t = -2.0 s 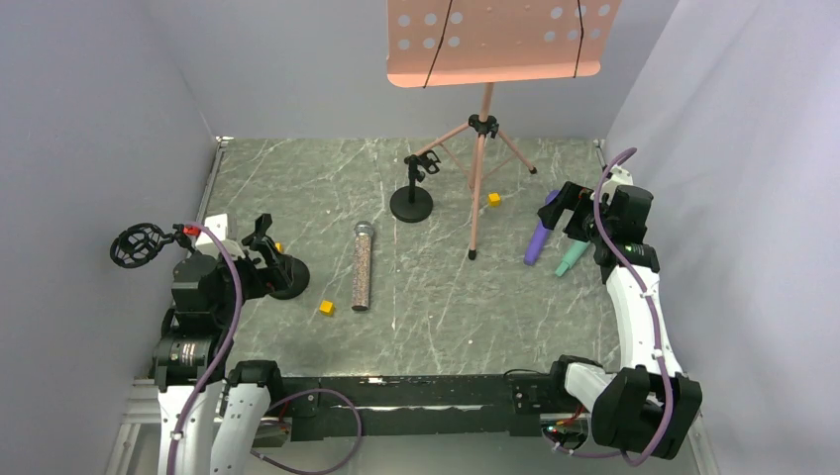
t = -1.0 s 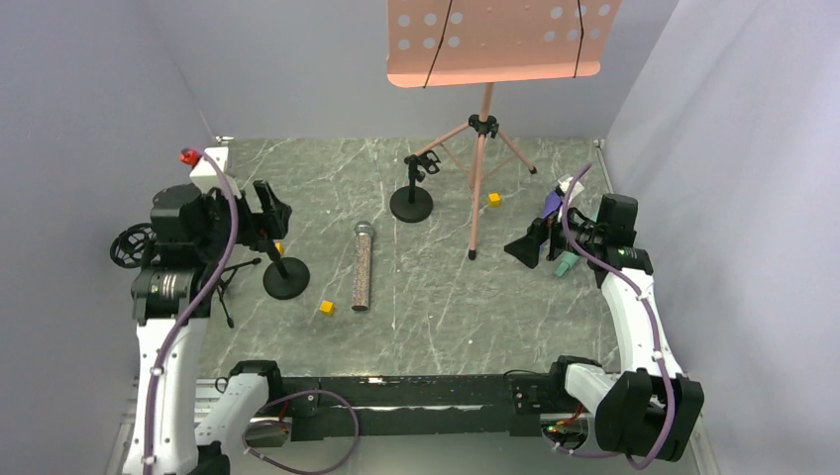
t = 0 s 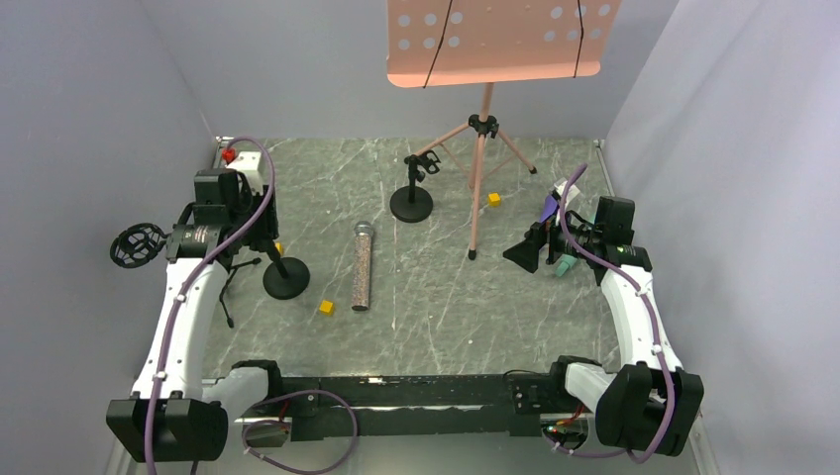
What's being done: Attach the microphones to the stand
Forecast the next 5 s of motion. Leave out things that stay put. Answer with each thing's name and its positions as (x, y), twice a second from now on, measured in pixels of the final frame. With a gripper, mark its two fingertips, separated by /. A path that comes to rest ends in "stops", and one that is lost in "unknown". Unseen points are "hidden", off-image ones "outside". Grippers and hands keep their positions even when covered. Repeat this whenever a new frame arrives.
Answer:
black round-base mic stand with spring clip: (278, 258) (278, 258) (267, 255) (336, 238) (411, 264) (421, 268) stops
robot's left gripper: (254, 222)/(276, 222) (263, 223)/(273, 224) (261, 216)/(268, 217) (321, 200)/(327, 204) (418, 223)/(422, 227) (427, 219)/(441, 235) (378, 201)/(408, 229) (318, 252)/(351, 272) (310, 256)/(345, 274) stops
robot's right gripper: (504, 252)/(525, 234) (505, 252)/(525, 234) (505, 252)/(525, 234) (505, 252)/(525, 234) (505, 252)/(526, 234) (505, 254)/(526, 236) (511, 251)/(533, 236) (549, 225)/(579, 231) (542, 224)/(570, 237) (529, 224)/(559, 234) (534, 226)/(556, 233)

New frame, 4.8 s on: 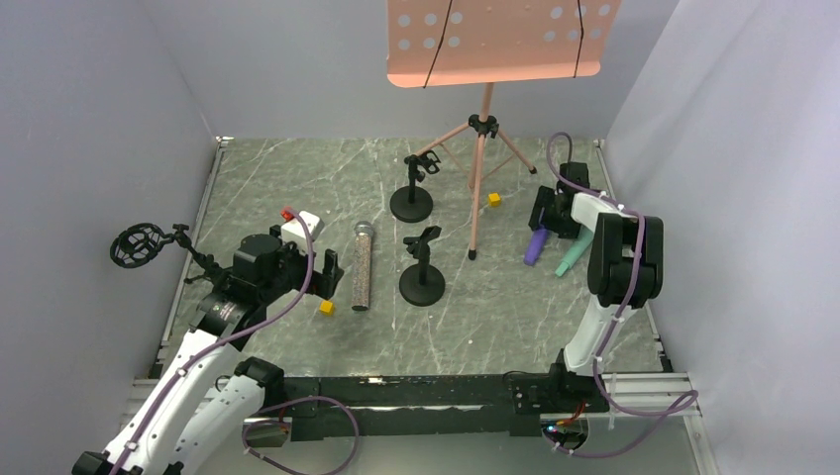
purple microphone: (545, 227) (545, 227) (550, 216) (523, 226) (502, 246) (501, 248) (501, 248) (498, 239) (494, 233) stops
robot's left gripper: (307, 254)/(342, 270) (307, 250)/(342, 267) (313, 246)/(347, 264) (381, 219)/(396, 235) (462, 226)/(482, 248) (494, 229)/(513, 245) (504, 228)/(515, 237) (501, 222)/(512, 231) (498, 210)/(509, 221) (496, 207)/(507, 218) (431, 222)/(448, 253)
robot's right gripper: (533, 227)/(558, 235) (537, 225)/(548, 229) (547, 203)/(557, 207) (510, 238)/(516, 230) (497, 257)/(499, 246) (496, 260)/(497, 249) (497, 260)/(497, 249) (496, 269)/(497, 242) (490, 272)/(490, 247) (488, 267)/(488, 256) (489, 271)/(489, 259)

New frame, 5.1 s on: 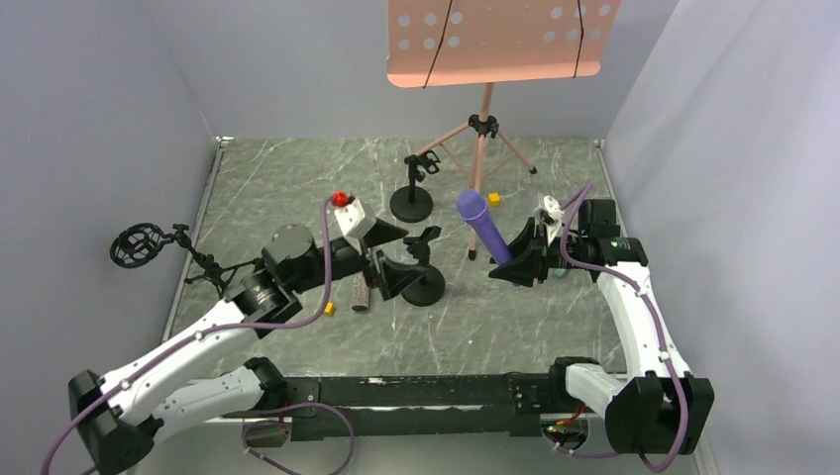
purple microphone: (487, 232) (486, 239) (484, 240) (484, 240) (484, 240) (466, 219) (431, 232) (427, 231) (422, 227) (427, 232) (429, 234)
robot's left gripper: (409, 233)/(427, 268) (391, 254)/(410, 291) (405, 233)/(426, 268) (415, 232)/(432, 261) (421, 244)/(426, 252) (414, 243)/(419, 254) (413, 245)/(418, 257) (413, 244)/(418, 256) (409, 236)/(424, 269) (392, 246)/(409, 282) (383, 257)/(401, 292)
robot's right gripper: (490, 271)/(490, 260) (490, 275)/(490, 262) (490, 276)/(491, 263) (490, 276)/(491, 263) (490, 276)/(491, 263) (474, 243)/(473, 230) (444, 256)/(441, 243) (437, 260)/(433, 248) (432, 260)/(428, 248) (440, 263)/(436, 231) (462, 265)/(462, 226)

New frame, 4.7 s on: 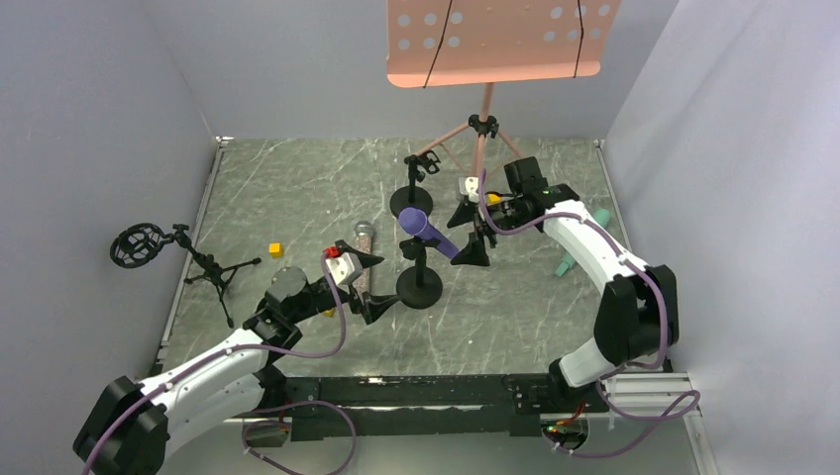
black round-base mic stand with spring clip: (419, 270) (419, 270) (419, 270) (419, 270) (419, 270) (419, 271) (428, 267) (493, 231) (535, 202) (551, 181) (554, 178)
purple microphone: (429, 234) (429, 234) (429, 234) (429, 234) (429, 234) (430, 234) (444, 228) (518, 194) (562, 169) (580, 151) (583, 149)
robot's left gripper: (384, 260)/(401, 294) (386, 258)/(404, 291) (382, 263)/(401, 292) (335, 242)/(364, 272) (320, 259)/(350, 287) stops
robot's right gripper: (450, 262)/(446, 227) (477, 282)/(480, 246) (473, 288)/(470, 250) (451, 256)/(445, 217) (427, 263)/(418, 229) (423, 252)/(418, 235) (430, 245)/(427, 229) (509, 196)/(516, 182) (554, 167)/(566, 158) (566, 146)/(579, 141) (568, 145)/(581, 139)

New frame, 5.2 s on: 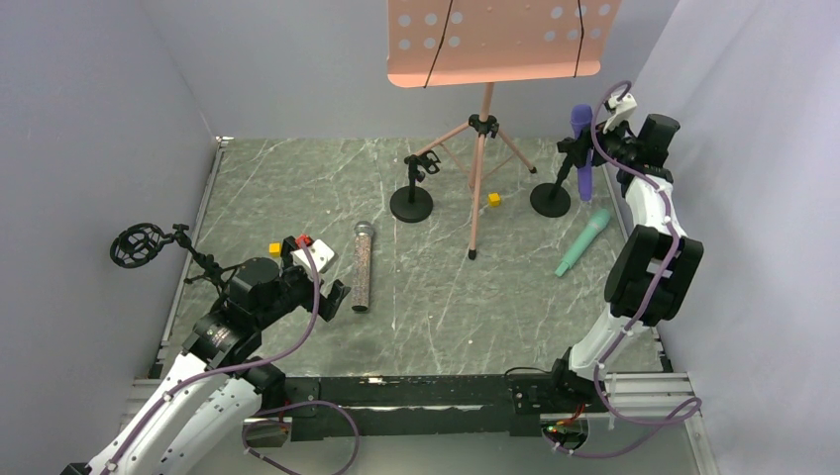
black round-base mic stand with ring holder: (413, 188) (413, 188) (413, 188) (413, 188) (413, 188) (413, 188) (413, 188) (413, 188) (414, 189) (416, 202) (440, 262)
robot's left gripper: (319, 259)/(349, 287) (319, 258)/(349, 287) (318, 256)/(351, 280) (335, 250)/(368, 263) (380, 209)/(404, 221) (404, 169)/(422, 187) (401, 166)/(409, 180) (409, 156)/(413, 171) (418, 163)/(419, 169) (418, 174)/(418, 176) (447, 235)/(447, 237)
robot's right gripper: (564, 146)/(586, 136) (579, 150)/(614, 138) (549, 205)/(577, 185) (528, 238)/(545, 217) stops

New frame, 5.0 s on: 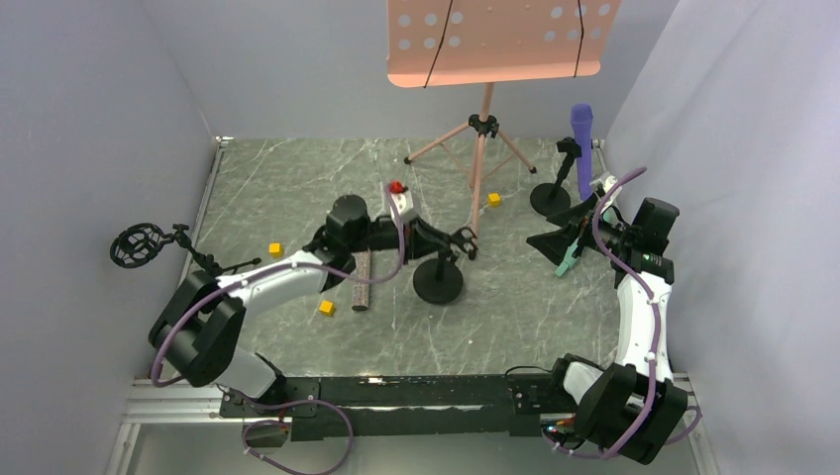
black round-base mic stand with ring holder: (442, 268) (429, 283) stops
robot's left gripper: (448, 240)/(448, 242) (437, 258)/(438, 260) (418, 237)/(433, 263) (356, 219)/(384, 242) (325, 245)/(357, 265) (318, 245)/(350, 267) (314, 244)/(347, 264) (314, 244)/(347, 264) (313, 244)/(346, 263) (324, 247)/(353, 271) (343, 248)/(365, 274)
robot's right gripper: (528, 237)/(547, 217) (529, 236)/(548, 216) (529, 236)/(549, 217) (532, 234)/(554, 217) (564, 223)/(595, 222) (584, 233)/(610, 249) (572, 246)/(591, 260) (578, 246)/(588, 252) (577, 247)/(587, 253) (580, 243)/(591, 248) (581, 246)/(593, 250)

